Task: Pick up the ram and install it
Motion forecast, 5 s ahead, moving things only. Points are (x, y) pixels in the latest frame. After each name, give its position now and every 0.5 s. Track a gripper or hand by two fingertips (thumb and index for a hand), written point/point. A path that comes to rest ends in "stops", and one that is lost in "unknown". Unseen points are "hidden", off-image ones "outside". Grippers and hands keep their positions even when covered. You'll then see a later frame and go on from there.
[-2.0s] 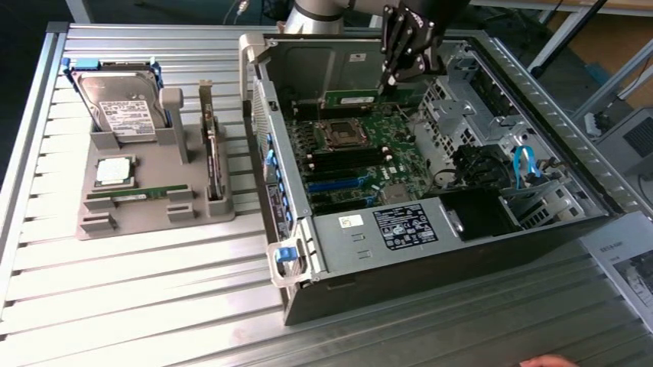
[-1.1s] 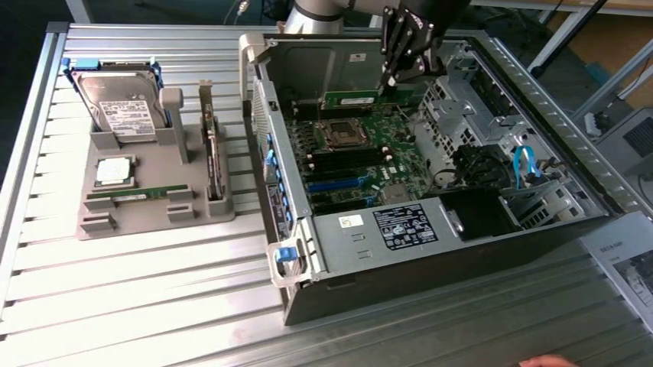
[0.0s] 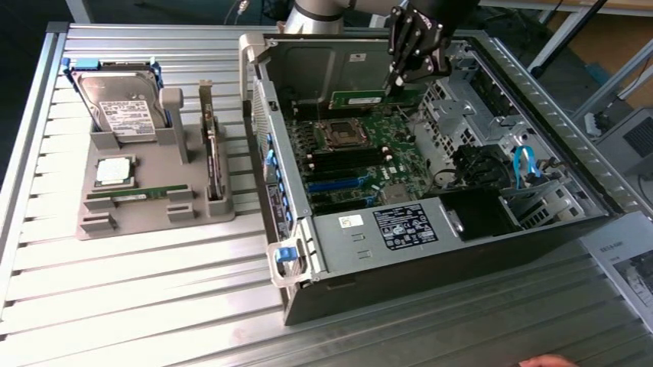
green RAM stick: (375, 98) (375, 98) (375, 99) (374, 101) (373, 105) (371, 109) (370, 113) (368, 118) (367, 122) (365, 126) (363, 131)
black robot gripper: (393, 96)/(391, 92) (393, 96)/(391, 92) (392, 97)/(390, 93) (392, 99)/(390, 95) (389, 103)/(387, 99) (387, 107)/(385, 103) (385, 111)/(383, 107) (383, 116)/(381, 111) (380, 120)/(378, 116) (379, 125)/(377, 121) (377, 130)/(375, 126)

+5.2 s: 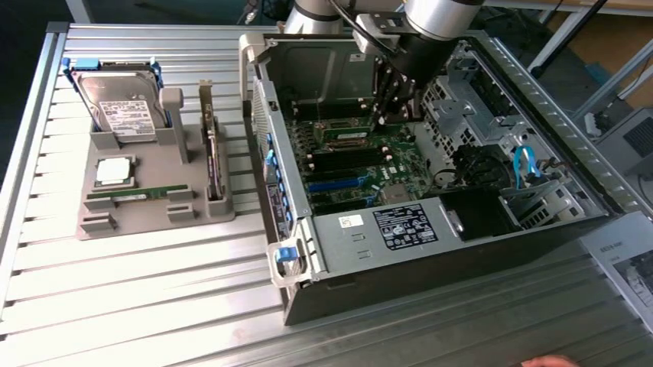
green RAM stick: (362, 133) (361, 136) (360, 138) (360, 136) (359, 135) (359, 135) (358, 138) (357, 141) stops
black robot gripper: (377, 131)/(374, 127) (375, 135)/(373, 131) (373, 137)/(371, 133) (373, 135)/(371, 131) (372, 134)/(370, 130) (372, 134)/(370, 130) (371, 137)/(369, 133) (370, 140)/(368, 136) stops

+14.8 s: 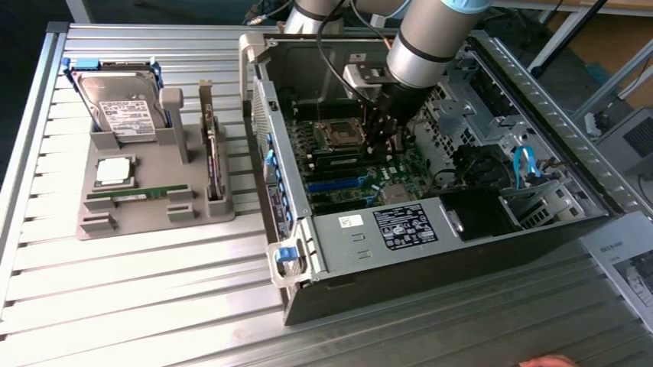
black robot gripper: (365, 158)/(363, 154) (366, 159)/(363, 151) (367, 160)/(363, 150) (367, 159)/(363, 149) (369, 157)/(364, 146) (370, 154)/(365, 143) (372, 149)/(367, 138) (374, 144)/(368, 133) (376, 140)/(370, 128) (378, 135)/(372, 124) (380, 131)/(374, 120)

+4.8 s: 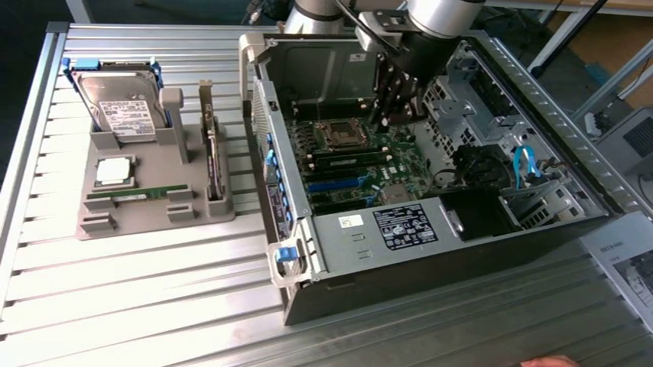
black robot gripper: (380, 133)/(373, 121) (381, 128)/(375, 117) (383, 124)/(376, 114) (385, 121)/(377, 111) stops
human hand: (542, 365)/(521, 364) (542, 365)/(521, 364) (542, 365)/(521, 364) (542, 365)/(521, 364) outside outside outside outside outside (477, 365)/(492, 362) (477, 365)/(493, 362)

